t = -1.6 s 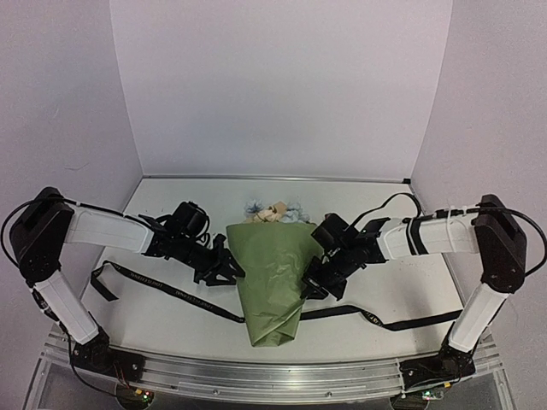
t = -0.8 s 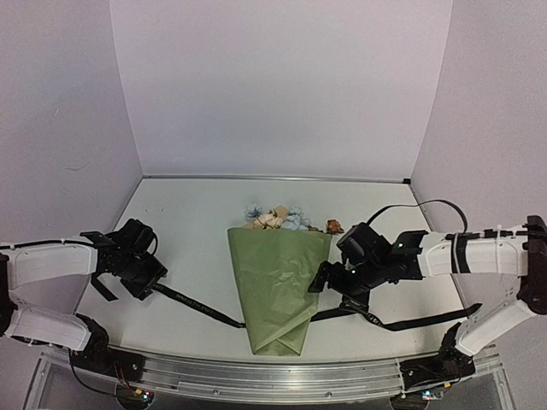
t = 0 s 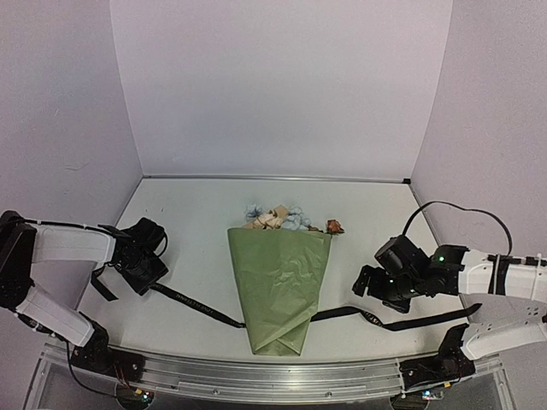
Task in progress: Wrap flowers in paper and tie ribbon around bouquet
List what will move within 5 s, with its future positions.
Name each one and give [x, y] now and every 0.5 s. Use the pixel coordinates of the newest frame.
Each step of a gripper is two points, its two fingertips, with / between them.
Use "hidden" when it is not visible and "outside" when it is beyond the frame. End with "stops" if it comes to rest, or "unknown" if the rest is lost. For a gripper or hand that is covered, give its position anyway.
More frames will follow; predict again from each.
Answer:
black printed ribbon: [283, 309] [283, 309] [283, 309] [283, 309] [283, 309] [283, 309] [283, 308] [280, 302] [276, 294] [272, 286] [273, 284]
left gripper: [168, 271]/[143, 295] [166, 272]/[141, 297] [164, 273]/[139, 299] [163, 278]/[138, 304] [167, 275]/[147, 295] [164, 278]/[154, 286] [163, 277]/[158, 281] [162, 271]/[158, 274] [160, 262]/[156, 265] [158, 253]/[154, 257] [160, 250]/[157, 253]
right gripper: [356, 294]/[385, 305] [364, 302]/[393, 309] [372, 309]/[401, 313] [369, 319]/[399, 317] [364, 323]/[395, 319] [365, 326]/[394, 322] [370, 321]/[384, 320] [368, 308]/[379, 309] [361, 290]/[379, 290] [353, 271]/[379, 272] [386, 281]/[418, 293]

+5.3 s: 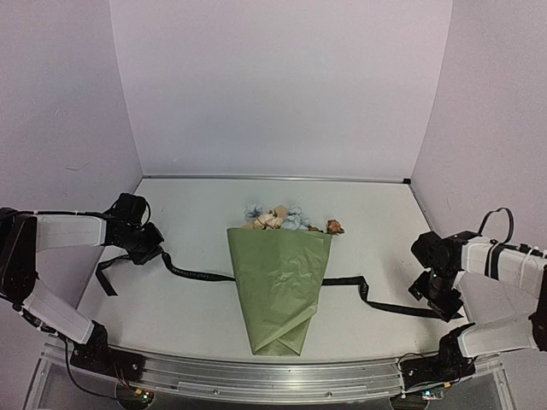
black printed ribbon: [273, 284] [273, 284] [273, 282] [278, 275] [313, 265] [316, 271] [313, 280] [310, 288] [310, 288] [310, 286] [320, 265]
left gripper: [162, 249]/[159, 253] [163, 249]/[160, 252] [163, 248]/[160, 251] [184, 238]/[181, 241] [295, 225]/[291, 230] [282, 237]/[274, 244] [247, 253]/[234, 264] [222, 266]/[206, 280] [232, 267]/[224, 283] [232, 271]/[230, 274] [295, 173]/[294, 177]
right gripper: [415, 297]/[446, 321] [418, 296]/[434, 320] [425, 299]/[432, 307] [420, 281]/[425, 283] [412, 246]/[417, 249] [405, 242]/[409, 244] [397, 242]/[402, 244] [391, 242]/[396, 243] [391, 242]/[396, 243] [391, 239]/[395, 241] [389, 204]/[393, 206]

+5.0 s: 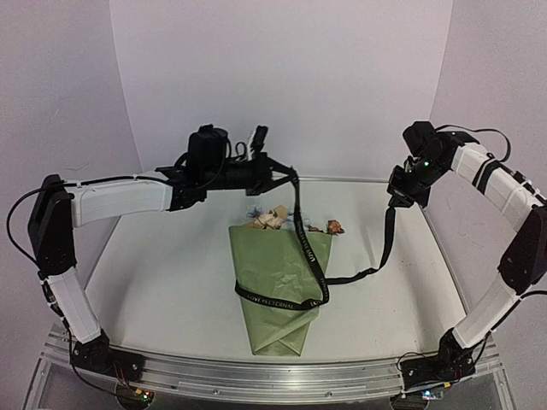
black printed ribbon: [320, 265] [326, 277] [328, 281] [326, 283] [324, 288] [324, 289] [319, 289] [311, 290] stops
left gripper: [295, 173]/[294, 177] [373, 240]/[370, 245] [363, 249]/[359, 253] [315, 246]/[310, 250] [268, 296]/[256, 302] [262, 300]/[253, 305] [258, 288]/[251, 292] [255, 267]/[250, 271] [255, 265]/[250, 269] [256, 267]/[250, 271] [256, 278]/[245, 282]
right gripper: [389, 204]/[393, 206] [379, 186]/[383, 188] [368, 185]/[372, 189] [352, 204]/[356, 208] [336, 233]/[339, 238] [333, 238]/[337, 243] [315, 250]/[319, 254] [289, 268]/[294, 272] [277, 289]/[281, 291] [289, 282]/[294, 285] [281, 276]/[285, 280]

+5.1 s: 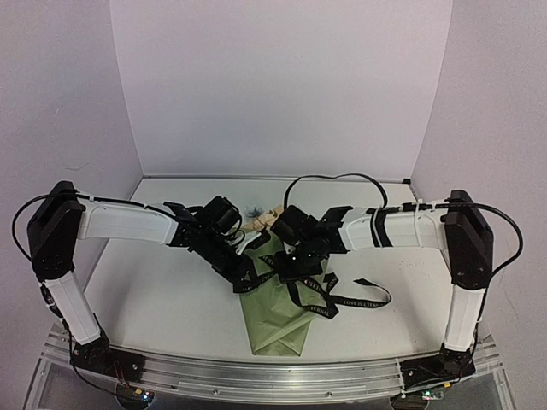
left gripper: [256, 281]/[244, 285] [252, 260]/[245, 264] [256, 245]/[245, 259] [262, 250]/[249, 269] [265, 247]/[253, 265] [265, 254]/[255, 270] [262, 256]/[252, 269] [261, 259]/[249, 270] [262, 265]/[251, 273] [265, 269]/[255, 276] [263, 270]/[249, 274]
right gripper: [279, 274]/[283, 278] [275, 275]/[279, 279] [274, 277]/[278, 281] [272, 275]/[277, 280] [271, 273]/[275, 277] [272, 277]/[276, 282] [271, 277]/[276, 282] [272, 272]/[277, 277] [276, 270]/[283, 276] [285, 273]/[295, 280] [295, 274]/[309, 283]

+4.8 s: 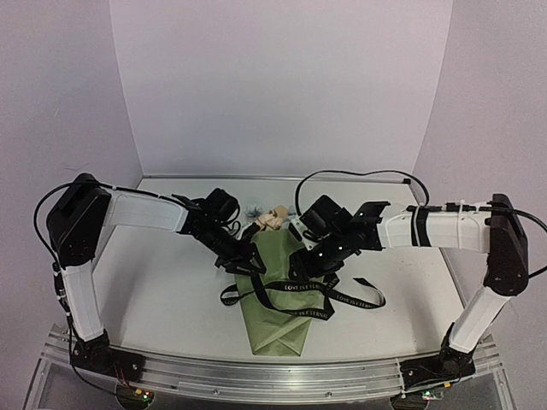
black printed ribbon: [302, 296] [302, 296] [302, 296] [301, 295] [301, 294] [297, 290] [288, 282] [281, 279] [280, 279] [270, 271] [272, 278]
left gripper: [265, 271]/[256, 275] [260, 269]/[240, 272] [260, 278]/[236, 278] [251, 281]/[243, 281] [245, 275]/[240, 275] [225, 258]/[221, 259] [197, 247]/[192, 248] [175, 243]/[171, 245] [174, 244]/[170, 246] [157, 242]/[153, 244] [143, 261]/[139, 264]
right gripper: [291, 273]/[303, 281] [301, 276]/[317, 286] [312, 281]/[327, 292] [315, 284]/[330, 295] [316, 283]/[330, 294] [328, 280]/[339, 285] [358, 288]/[379, 288] [371, 298]/[397, 300] [364, 304]/[384, 307] [382, 296]/[390, 298] [408, 281]/[414, 283]

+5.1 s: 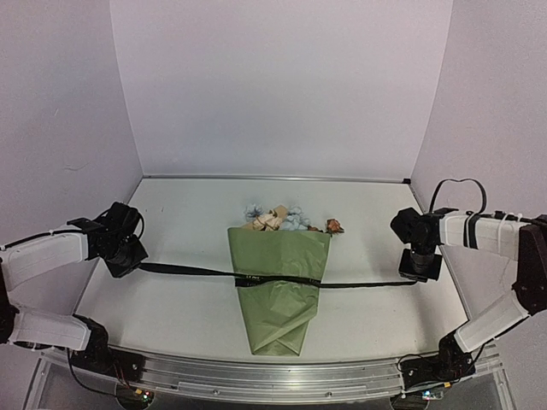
left gripper: [141, 264]/[137, 266] [154, 263]/[133, 285] [189, 251]/[173, 280] [222, 255]/[210, 287] [231, 259]/[221, 289] [232, 269]/[225, 285] [231, 274]/[225, 285] [232, 272]/[227, 289] [238, 268]/[233, 295] [233, 277]/[229, 289] [229, 281]/[227, 286]
right gripper: [411, 279]/[417, 281] [398, 273]/[421, 280] [382, 270]/[408, 278] [375, 267]/[401, 274] [367, 271]/[393, 275] [350, 272]/[365, 279] [339, 279]/[353, 287] [338, 285]/[354, 293] [340, 286]/[357, 296] [339, 290]/[356, 299] [336, 296]/[354, 305]

